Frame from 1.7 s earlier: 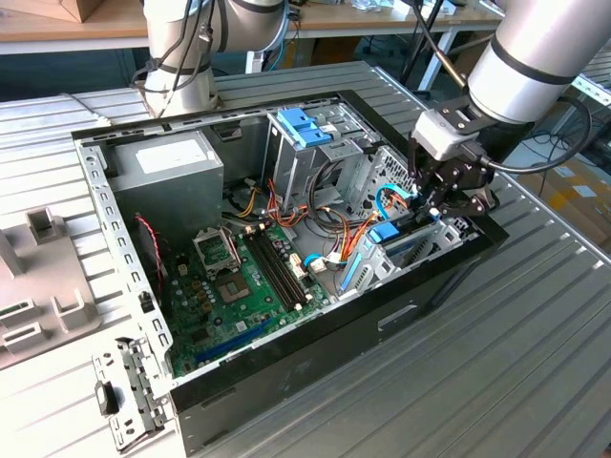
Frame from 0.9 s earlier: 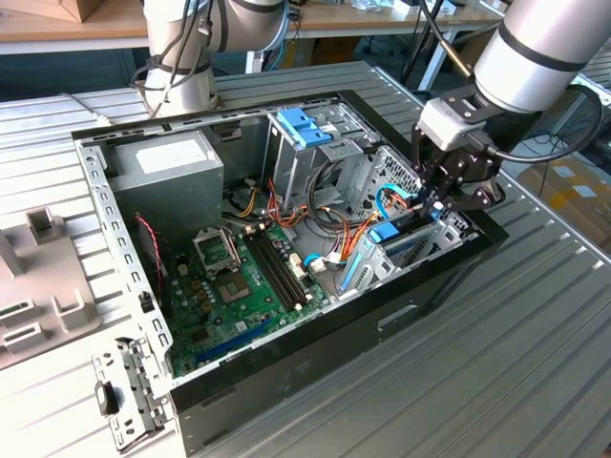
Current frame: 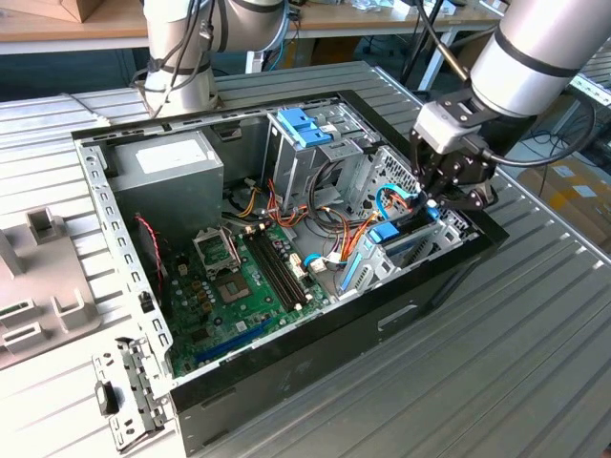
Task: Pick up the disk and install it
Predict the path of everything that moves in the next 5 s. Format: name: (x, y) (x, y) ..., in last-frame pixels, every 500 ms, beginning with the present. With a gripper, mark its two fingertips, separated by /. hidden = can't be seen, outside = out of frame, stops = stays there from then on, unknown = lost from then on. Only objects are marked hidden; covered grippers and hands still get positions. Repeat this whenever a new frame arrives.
gripper: (424, 206)/(424, 206) (422, 208)/(422, 209) (423, 209)/(423, 209) (424, 208)/(424, 208) (430, 200)/(430, 200) (434, 196)/(435, 196) (438, 193)/(439, 193) (442, 191)/(443, 191) stops

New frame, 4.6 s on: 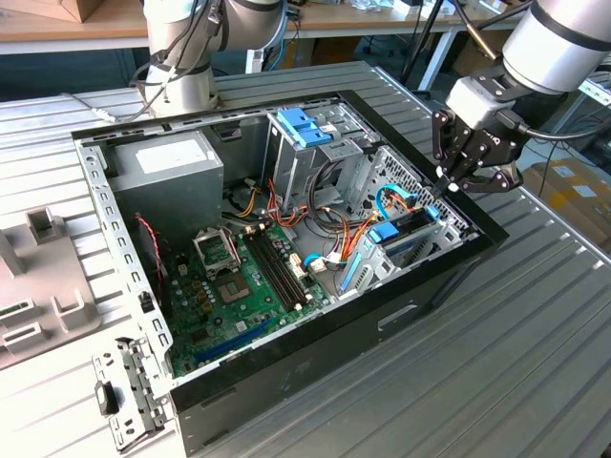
gripper: (443, 191)/(443, 191) (443, 190)/(444, 191) (437, 183)/(450, 198) (435, 182)/(452, 200) (435, 182)/(452, 200) (435, 181)/(452, 199) (436, 179)/(452, 198) (435, 179)/(452, 197) (434, 179)/(451, 198) (431, 180)/(448, 199) (427, 182)/(444, 201)

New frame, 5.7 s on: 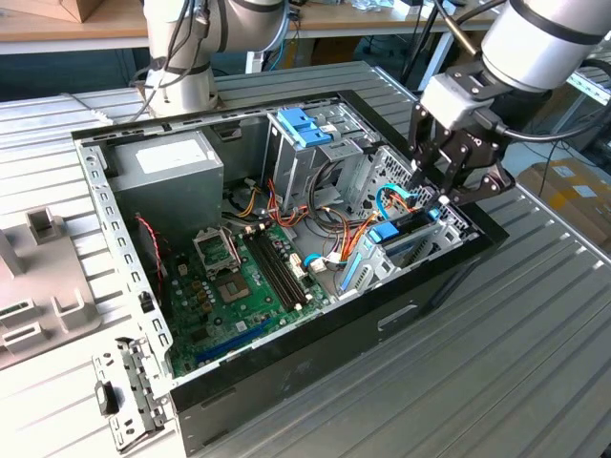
gripper: (419, 185)/(435, 204) (414, 189)/(430, 208) (411, 191)/(428, 210) (411, 192)/(428, 211) (413, 195)/(425, 209) (417, 200)/(420, 203) stops

